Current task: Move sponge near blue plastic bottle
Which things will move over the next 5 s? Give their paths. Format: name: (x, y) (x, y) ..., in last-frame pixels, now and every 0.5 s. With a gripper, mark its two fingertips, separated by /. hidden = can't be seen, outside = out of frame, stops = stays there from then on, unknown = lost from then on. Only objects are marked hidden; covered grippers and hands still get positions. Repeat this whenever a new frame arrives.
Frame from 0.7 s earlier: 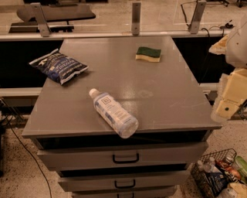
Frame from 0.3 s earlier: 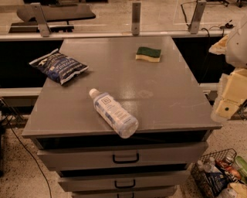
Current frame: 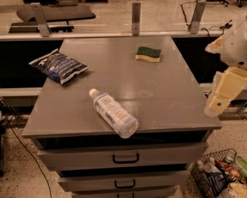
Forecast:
green and yellow sponge: (149, 55) (149, 55) (149, 55) (149, 55) (149, 55) (148, 54) (147, 53) (148, 51) (150, 45) (152, 49) (149, 64)
robot gripper: (210, 113)/(206, 49) (190, 96)/(194, 44) (176, 84)/(183, 42) (165, 74)/(173, 41) (154, 65)/(162, 40) (152, 62)/(159, 44) (150, 60)/(156, 47) (149, 57)/(155, 48) (152, 52)/(157, 43) (154, 56)/(160, 46) (153, 70)/(157, 57)

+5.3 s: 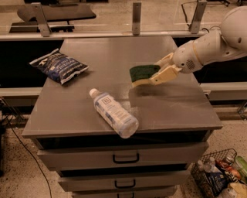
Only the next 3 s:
green and yellow sponge: (146, 75) (138, 88) (131, 96) (130, 99) (130, 100) (131, 101) (132, 101)
robot gripper: (151, 82)/(154, 66) (144, 94)/(144, 77) (140, 102)/(137, 85) (140, 104)/(136, 87) (149, 104)/(143, 81) (163, 102)/(154, 71) (176, 100)/(166, 61)

